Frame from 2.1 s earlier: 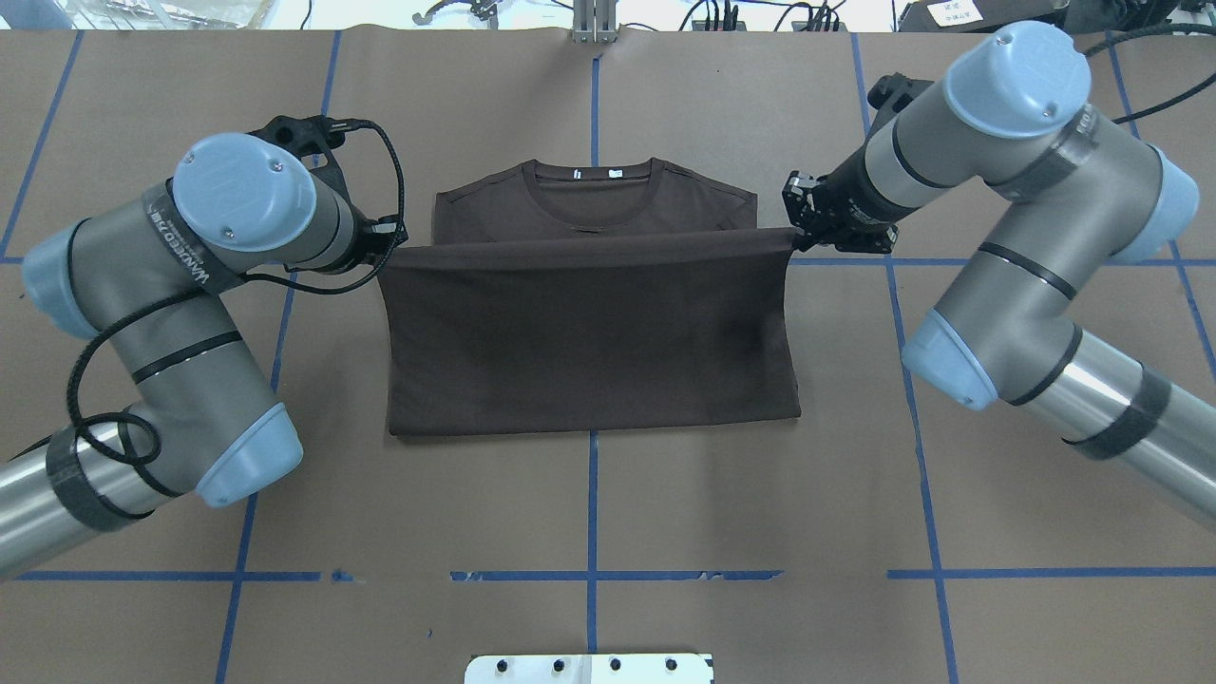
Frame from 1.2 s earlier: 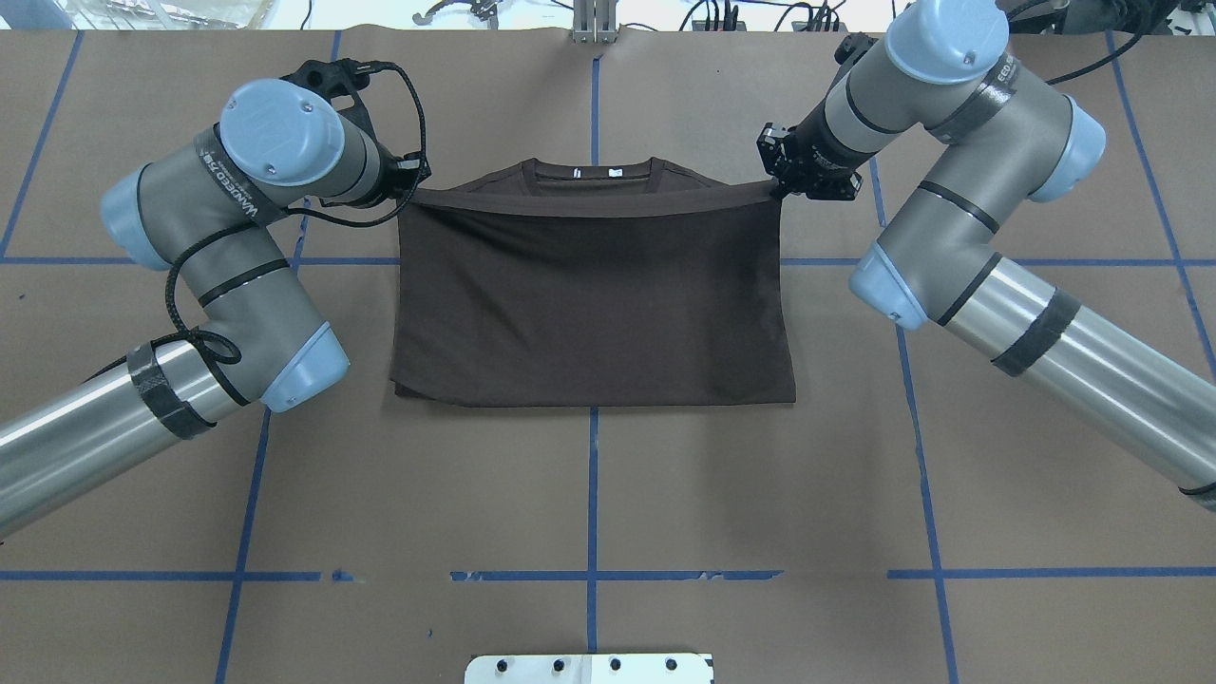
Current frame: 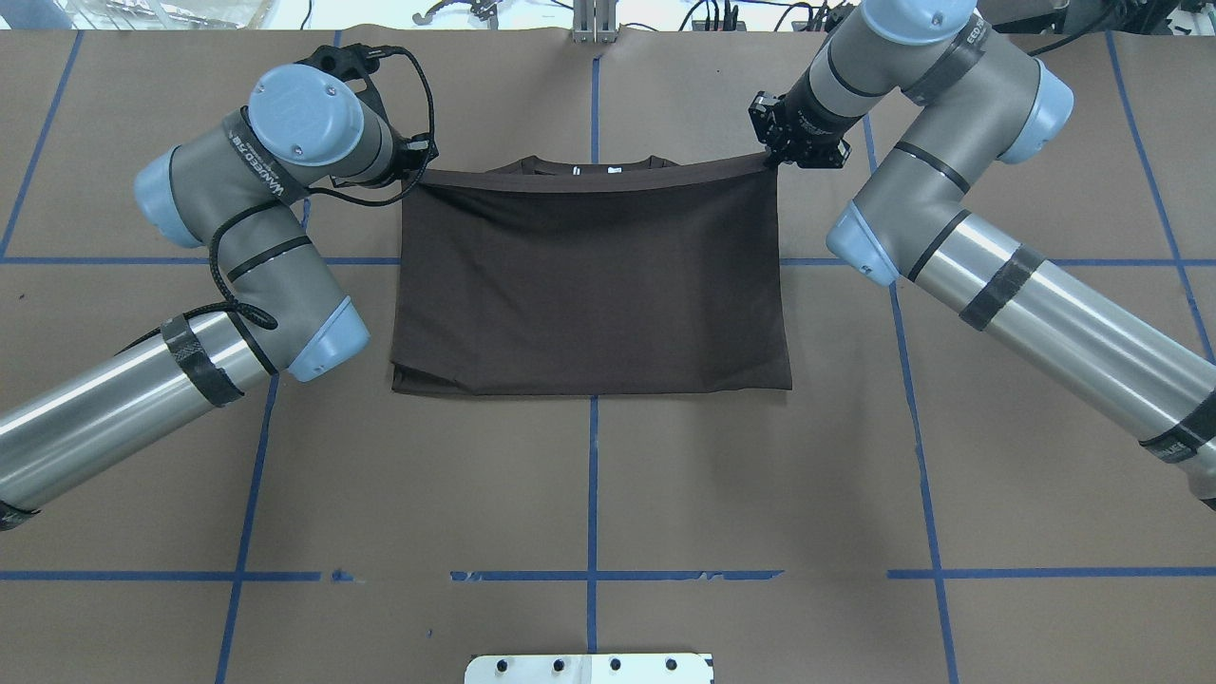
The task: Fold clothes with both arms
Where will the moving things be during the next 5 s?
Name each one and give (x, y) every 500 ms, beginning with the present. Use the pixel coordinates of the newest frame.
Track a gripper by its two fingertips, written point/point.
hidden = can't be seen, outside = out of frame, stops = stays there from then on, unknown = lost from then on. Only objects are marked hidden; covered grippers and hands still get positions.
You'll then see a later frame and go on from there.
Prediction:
dark brown T-shirt: (591, 279) (591, 275) (591, 271) (591, 271) (591, 273) (591, 274) (591, 274) (591, 274) (591, 274) (612, 305) (669, 403)
robot's left gripper: (402, 171)/(403, 170) (400, 156)/(401, 156) (403, 154)/(403, 153) (401, 152)/(409, 149) (373, 157)/(437, 137) (385, 150)/(449, 130) (394, 142)/(459, 120) (395, 142)/(461, 120) (396, 142)/(461, 120) (399, 141)/(464, 118) (407, 137)/(473, 113)
robot's right gripper: (771, 163)/(773, 164) (772, 148)/(774, 150) (771, 146)/(772, 147) (768, 146)/(771, 147) (750, 132)/(790, 158) (730, 195)/(789, 227) (743, 328)/(804, 353) (749, 352)/(805, 374) (773, 368)/(791, 374) (788, 433)/(789, 434) (812, 634)/(815, 634)

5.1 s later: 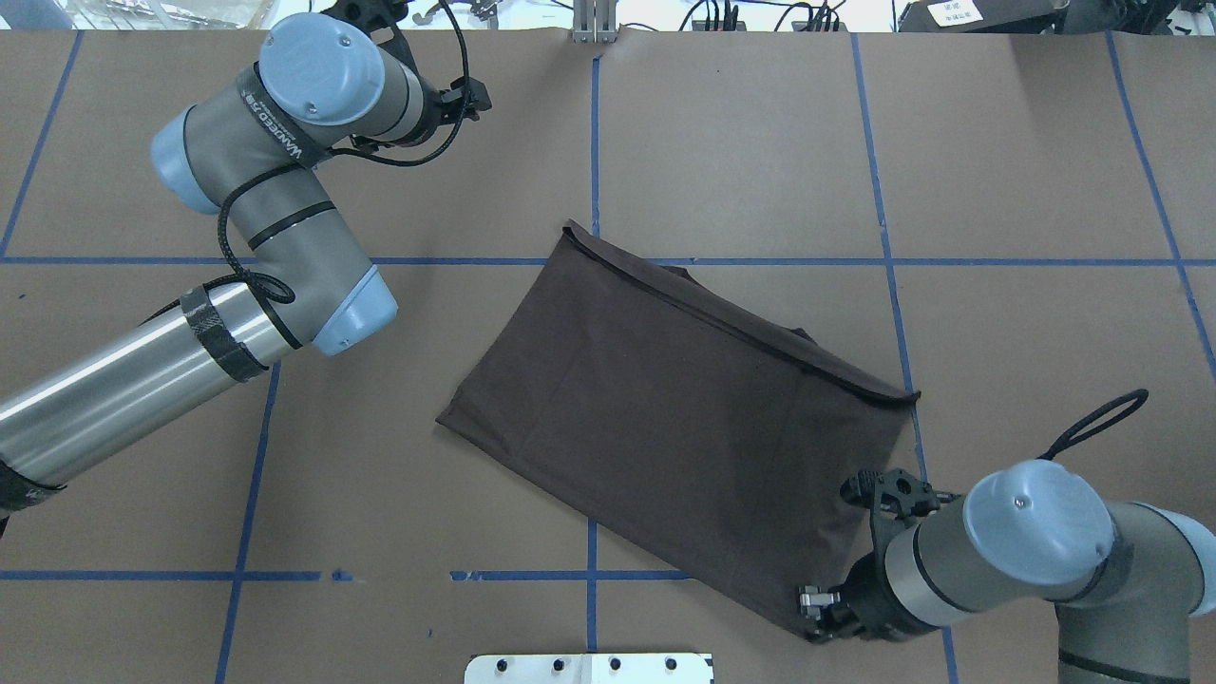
dark brown T-shirt: (680, 422) (697, 467) (697, 467) (697, 467) (697, 467) (697, 468) (696, 469) (693, 468) (651, 424) (603, 365) (588, 337)
robot's left gripper: (408, 137)/(474, 113) (432, 245)/(498, 220) (464, 407)/(522, 370) (452, 440)/(502, 403) (445, 447)/(494, 410) (444, 453)/(488, 419) (467, 439)/(471, 435) (458, 430)/(459, 429) (440, 321)/(441, 321) (448, 193)/(448, 192) (476, 158)/(478, 157)
robot's right gripper: (811, 671)/(814, 671) (752, 650)/(811, 664) (748, 443)/(817, 475) (743, 385)/(810, 421) (742, 382)/(809, 418) (742, 382)/(809, 418) (744, 380)/(811, 416) (746, 379)/(813, 415) (749, 374)/(816, 411) (755, 362)/(821, 400) (759, 359)/(825, 396)

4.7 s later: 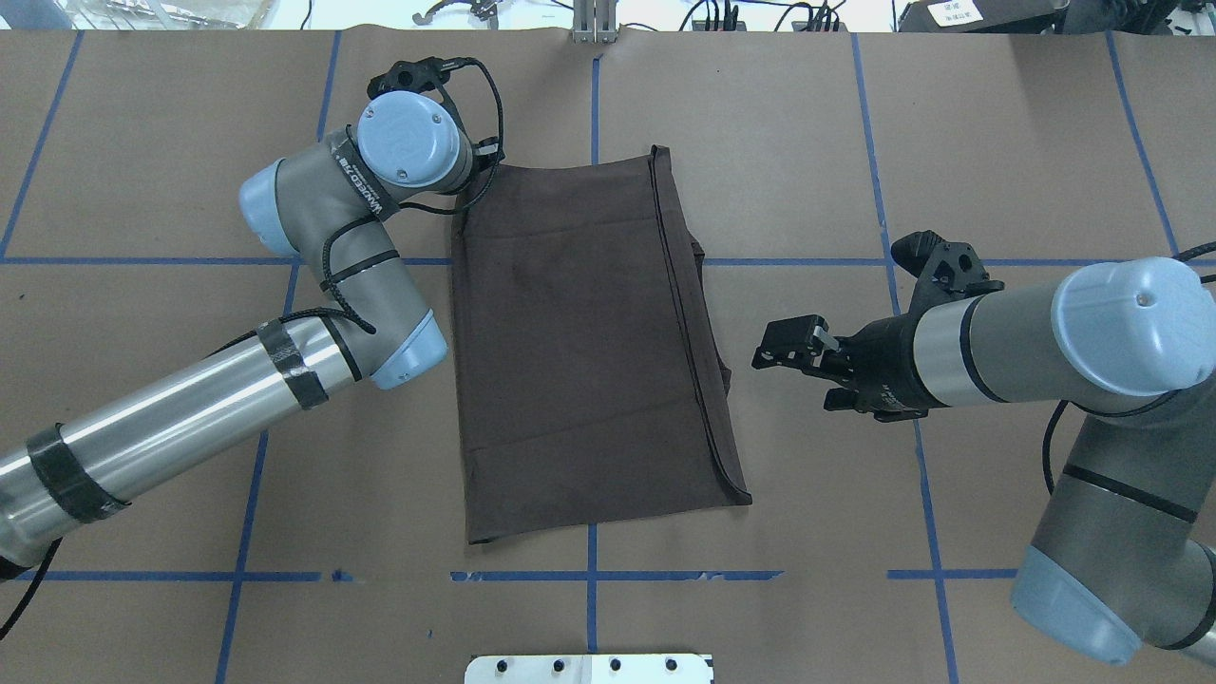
robot's left gripper: (465, 172)/(466, 171) (460, 152)/(473, 148) (416, 124)/(478, 107) (377, 147)/(450, 136) (362, 183)/(437, 174) (364, 187)/(439, 178) (365, 188)/(441, 179) (373, 192)/(448, 183) (376, 195)/(450, 186) (381, 195)/(455, 187) (386, 191)/(461, 183)
robot's right gripper: (758, 360)/(823, 398) (761, 358)/(826, 396) (769, 362)/(837, 384) (711, 387)/(787, 386) (684, 420)/(759, 412) (693, 440)/(766, 432) (693, 458)/(765, 451) (704, 464)/(776, 457) (715, 462)/(787, 455) (733, 444)/(805, 439) (759, 406)/(832, 402)

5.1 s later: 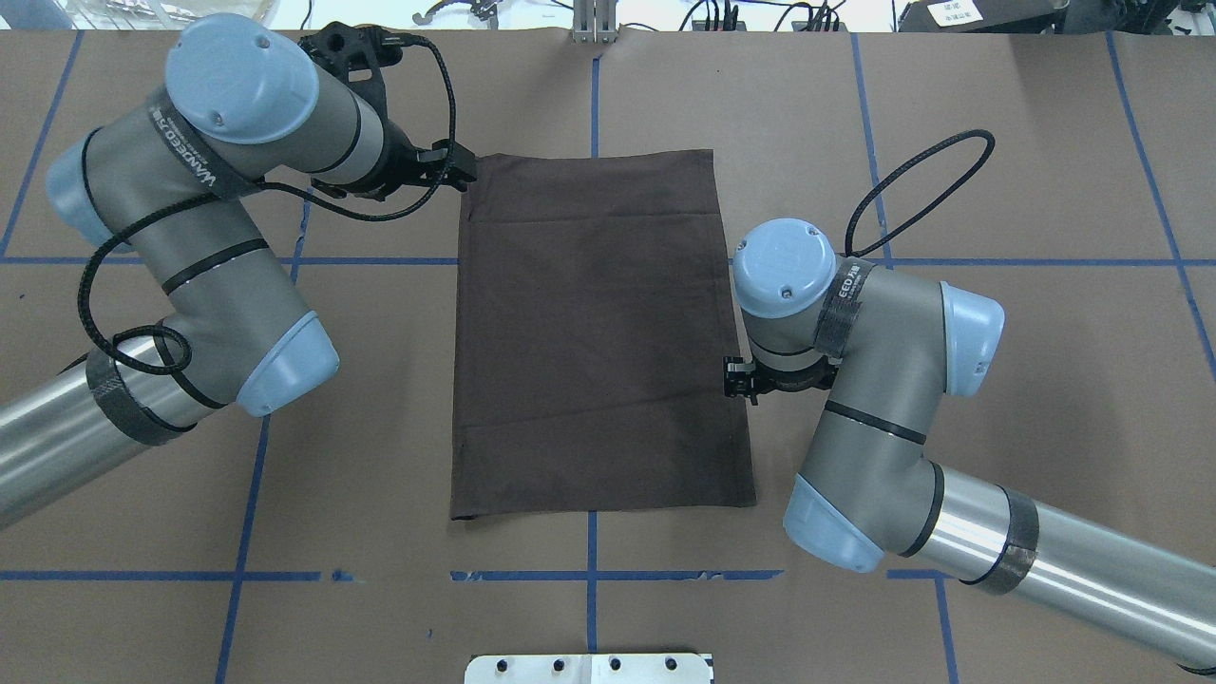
robot's left gripper: (387, 191)/(462, 183) (383, 247)/(452, 227) (409, 402)/(469, 364) (433, 495)/(493, 452) (440, 518)/(496, 478) (439, 518)/(493, 479) (449, 514)/(491, 483) (471, 504)/(482, 496) (477, 502)/(480, 500) stops
robot's right gripper: (759, 400)/(833, 395) (726, 371)/(801, 365) (707, 368)/(785, 364) (704, 358)/(785, 356) (707, 350)/(788, 349) (708, 349)/(789, 349) (711, 349)/(792, 349) (717, 351)/(799, 351) (721, 353)/(803, 353) (694, 378)/(775, 398) (656, 449)/(726, 484)

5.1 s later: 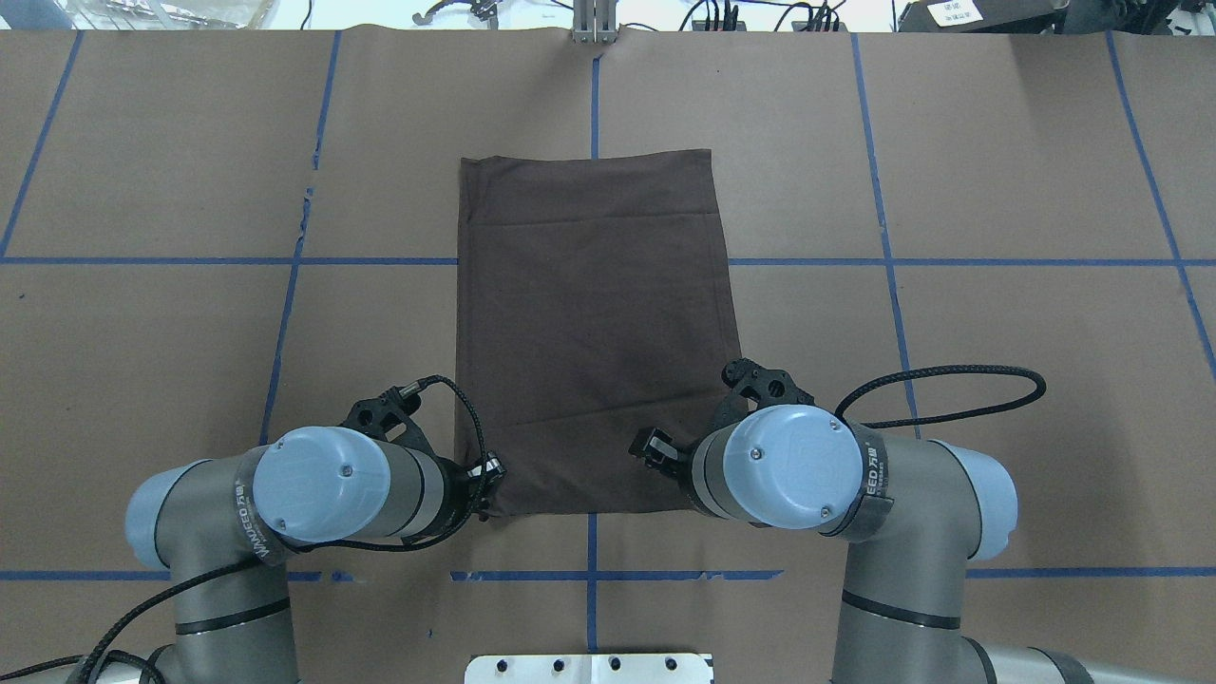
robot's right gripper: (654, 457)/(723, 495) (666, 458)/(729, 497) (655, 452)/(718, 491) (660, 463)/(723, 501) (669, 473)/(731, 510) (670, 480)/(732, 518) (665, 482)/(727, 520) (667, 482)/(730, 520) (672, 483)/(732, 520) (674, 486)/(727, 518) (674, 487)/(722, 516)

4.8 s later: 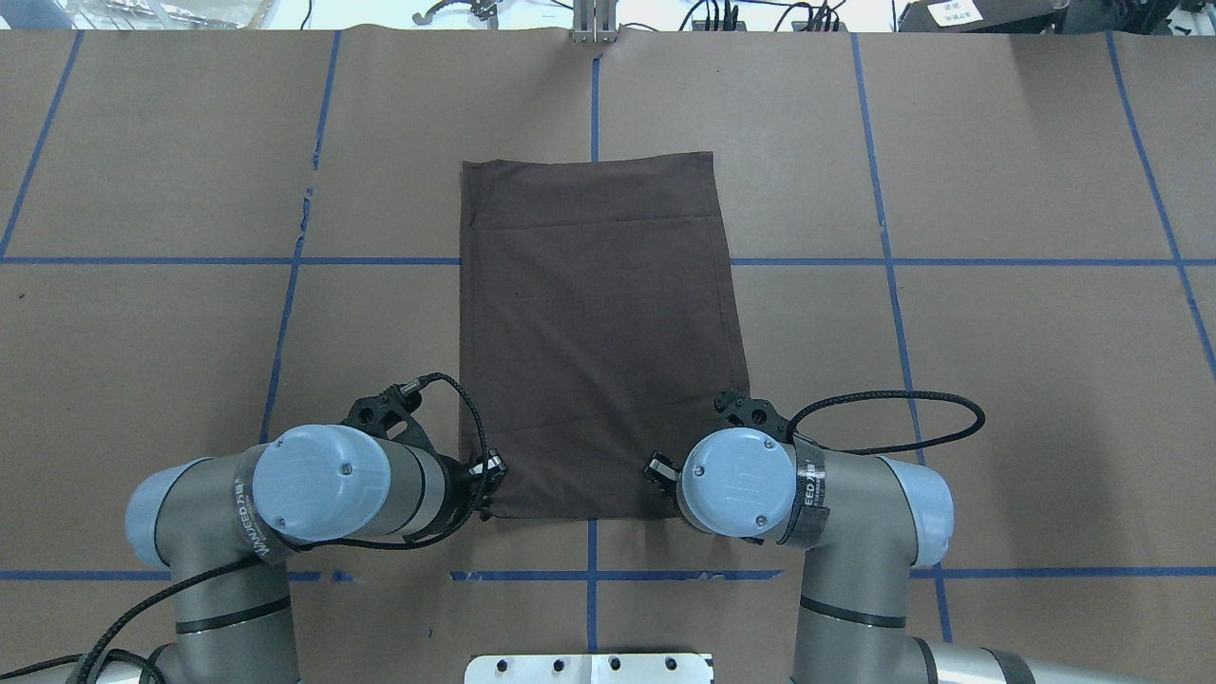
dark brown T-shirt: (600, 340) (600, 338) (602, 336) (602, 336) (602, 348) (607, 385) (604, 387) (604, 341) (604, 319) (603, 307) (604, 292)
robot's left gripper: (484, 500)/(486, 498) (485, 500)/(487, 498) (486, 500)/(488, 498) (487, 500)/(489, 498) (480, 503)/(483, 501) (485, 555)/(487, 553) (490, 541)/(493, 539) (483, 390)/(485, 388) (489, 273)/(491, 271) (485, 232)/(487, 231) (461, 193)/(479, 182)
robot's right gripper: (674, 487)/(724, 517) (675, 484)/(715, 509) (690, 482)/(701, 489) (687, 473)/(689, 474) (685, 485)/(687, 486) (692, 548)/(695, 550) (689, 513)/(692, 515) (685, 374)/(688, 376) (675, 275)/(677, 277) (666, 231)/(668, 233) (666, 198)/(687, 215)

